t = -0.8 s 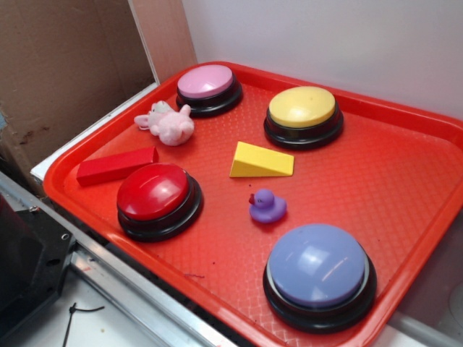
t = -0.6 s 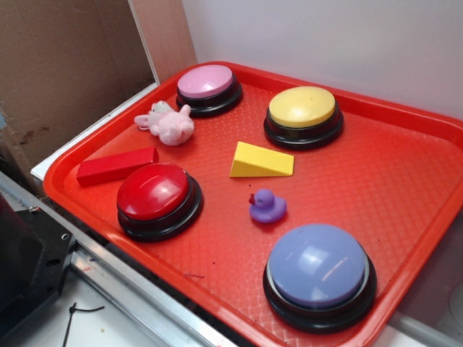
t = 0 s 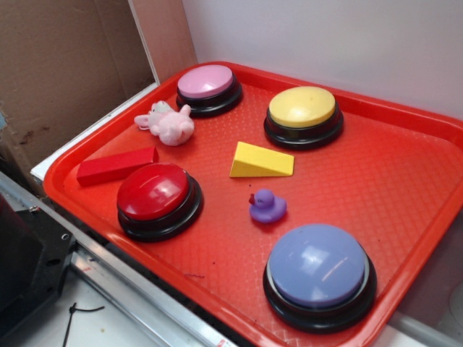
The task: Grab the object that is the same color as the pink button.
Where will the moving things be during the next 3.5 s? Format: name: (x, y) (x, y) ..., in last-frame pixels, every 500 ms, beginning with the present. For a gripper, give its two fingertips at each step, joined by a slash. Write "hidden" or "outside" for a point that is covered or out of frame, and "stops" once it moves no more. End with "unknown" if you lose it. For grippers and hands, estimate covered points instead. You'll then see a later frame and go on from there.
robot's right gripper: outside outside/(170, 13) (189, 37)/(173, 70) (214, 92)/(173, 117) (181, 107)/(143, 132) (177, 117)/(145, 141) (178, 125)/(158, 143) (170, 96)/(156, 113)

